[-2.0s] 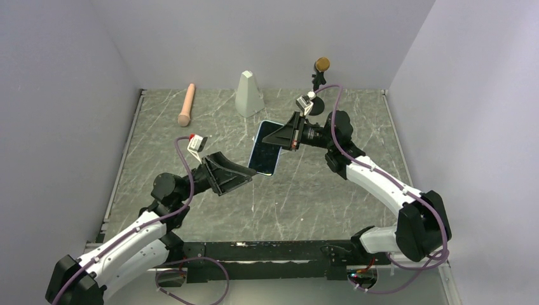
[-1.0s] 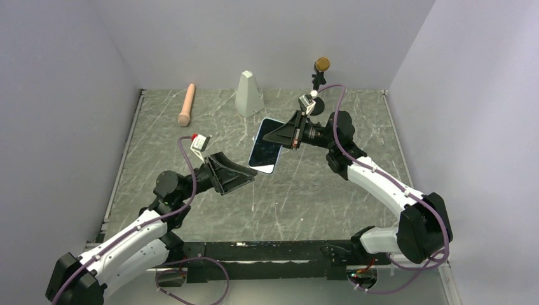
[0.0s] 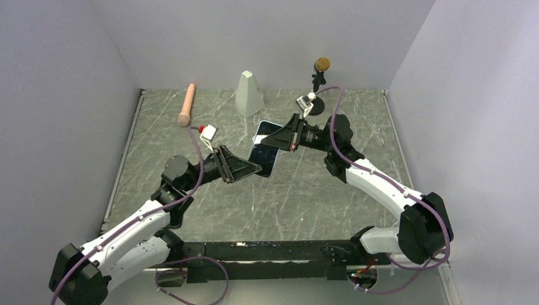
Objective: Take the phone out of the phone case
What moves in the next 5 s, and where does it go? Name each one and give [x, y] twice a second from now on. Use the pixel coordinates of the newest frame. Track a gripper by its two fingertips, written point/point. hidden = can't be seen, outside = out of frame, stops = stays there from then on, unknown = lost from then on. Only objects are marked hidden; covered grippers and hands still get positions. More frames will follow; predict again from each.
black phone: [265, 148] [263, 151] [254, 147] [252, 146] [253, 146] [254, 145] [255, 147] [253, 155] [257, 172] [240, 185] [235, 187]
light blue phone case: [265, 148] [263, 151] [254, 147] [252, 146] [253, 146] [254, 145] [255, 147] [255, 149] [278, 140] [336, 130] [345, 120]
robot's left gripper: [259, 165]/[261, 166] [261, 167]/[262, 167] [255, 162]/[256, 162] [254, 161]/[254, 161] [255, 161]/[255, 161] [257, 161]/[257, 160] [259, 162]/[259, 162] [262, 176]/[262, 176] [262, 190]/[263, 189] [240, 203]/[241, 203] [235, 206]/[236, 206]
robot's right gripper: [260, 141]/[261, 142] [255, 151]/[256, 151] [265, 177]/[264, 173] [263, 173]/[262, 171] [260, 174]/[260, 172] [258, 171]/[257, 171] [258, 172]/[258, 172] [271, 160]/[271, 161] [282, 155]/[283, 156] [340, 137]/[340, 139] [341, 111]/[346, 131]

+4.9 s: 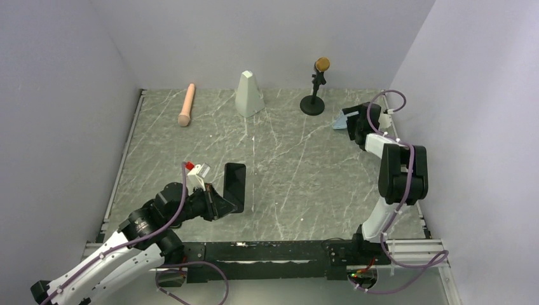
black phone: [234, 187] [238, 190] [247, 165] [262, 164] [266, 169] stops
phone in black case: hidden hidden [160, 217] [160, 217] [160, 217] [160, 217] [160, 217] [160, 217] [161, 214] [161, 214] [162, 206]
robot's left gripper: [235, 206]/[236, 206] [238, 207]/[239, 207] [236, 187]/[237, 187] [253, 174]/[254, 174] [250, 173]/[256, 178] [208, 145]/[229, 156] [159, 212]/[175, 189] [160, 236]/[164, 211] [157, 228]/[158, 203] [159, 228]/[160, 207] [161, 218]/[159, 200]
robot's right gripper: [344, 110]/[348, 128] [323, 137]/[337, 153] [311, 152]/[329, 158] [310, 154]/[326, 156] [311, 162]/[328, 163] [311, 163]/[328, 165] [309, 163]/[325, 166] [310, 161]/[327, 163] [310, 160]/[327, 163] [314, 155]/[331, 162] [310, 151]/[328, 162]

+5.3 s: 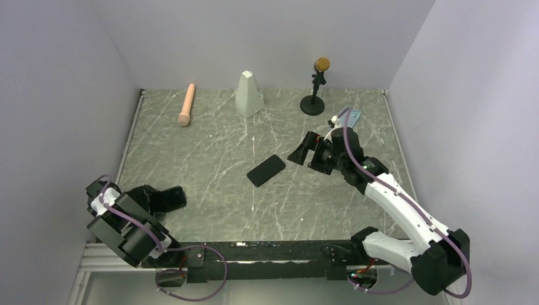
phone in black case: [163, 201] [163, 194] [193, 175] [216, 177] [222, 176] [250, 173] [273, 176] [257, 204] [251, 205] [249, 195] [251, 190]
robot's left gripper: [162, 212]/[158, 194] [158, 205]/[159, 186] [193, 181]/[195, 162] [212, 186]/[215, 167] [216, 183]/[218, 164] [193, 175]/[207, 158] [218, 169]/[234, 169] [257, 187]/[264, 196] [261, 201]/[261, 202] [250, 186]/[251, 188] [253, 181]/[254, 182]
robot's right gripper: [290, 156]/[309, 164] [283, 160]/[303, 162] [271, 169]/[288, 165] [233, 191]/[248, 179] [227, 181]/[228, 181] [286, 167]/[288, 167] [277, 183]/[279, 182] [267, 205]/[268, 204] [266, 204]/[266, 203] [271, 184]/[280, 177] [272, 179]/[273, 175]

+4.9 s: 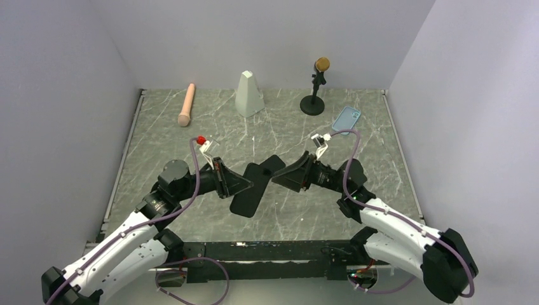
phone in black case: [250, 190] [258, 190] [257, 191] [261, 189] [277, 181] [280, 185] [277, 186] [275, 187] [275, 189] [272, 191] [270, 187]
robot's left gripper: [252, 181]/[253, 182] [259, 181]/[260, 181] [260, 183]/[260, 184] [257, 181]/[260, 184] [223, 179]/[236, 181] [250, 194]/[256, 197] [260, 204]/[263, 207] [259, 203]/[262, 205] [260, 203]/[262, 205] [261, 212]/[262, 214] [265, 209]/[265, 212]
robot's right gripper: [272, 178]/[274, 173] [275, 179]/[273, 174] [265, 182]/[264, 179] [262, 179]/[261, 179] [286, 168]/[288, 167] [283, 175]/[284, 174] [280, 174]/[281, 173] [277, 176]/[278, 175] [278, 176]/[278, 175] [270, 177]/[270, 177] [266, 171]/[265, 172]

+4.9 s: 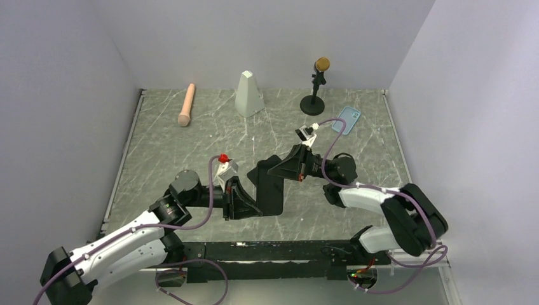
phone in black case: [269, 188] [274, 184] [271, 175] [270, 181] [271, 193] [272, 193] [274, 197] [275, 208] [275, 214] [275, 219] [264, 210]
robot's left gripper: [263, 209]/[263, 212] [269, 206]/[269, 209] [259, 189]/[261, 191] [244, 186]/[254, 195] [250, 193]/[254, 202] [263, 211]/[265, 213] [253, 202]/[260, 204] [246, 182]/[257, 188] [257, 202]/[260, 206] [258, 208]/[259, 210] [246, 193]/[248, 194]
robot's right gripper: [266, 172]/[266, 172] [265, 166]/[264, 167] [265, 157]/[264, 158] [262, 164]/[261, 166] [260, 175]/[259, 176] [263, 174]/[262, 175] [264, 176]/[264, 176] [261, 193]/[261, 192] [260, 205]/[260, 204] [260, 211]/[260, 209] [255, 200]/[255, 199]

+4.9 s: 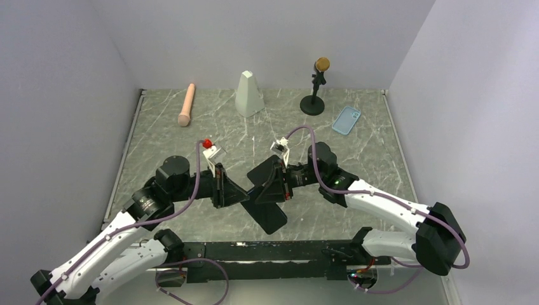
phone in black case: [264, 210] [263, 210] [270, 188] [272, 184] [274, 180] [275, 180] [273, 181] [265, 181] [254, 172] [249, 169] [248, 167]
robot's left gripper: [247, 193]/[249, 195] [247, 190]/[249, 193] [244, 193]/[252, 194] [258, 201]/[260, 198] [263, 201]/[263, 198] [266, 201]/[267, 197] [269, 198]/[269, 195] [263, 197]/[263, 197] [252, 185]/[252, 184] [249, 183]/[249, 182] [249, 181]/[249, 180]
robot's right gripper: [256, 200]/[256, 199] [255, 199]/[255, 197] [267, 174]/[268, 175] [272, 167]/[273, 167] [273, 166]/[273, 166] [274, 165]/[274, 166] [272, 166]/[272, 167] [264, 167]/[264, 168] [262, 189]/[260, 182] [259, 194]/[260, 189] [256, 191]/[256, 188]

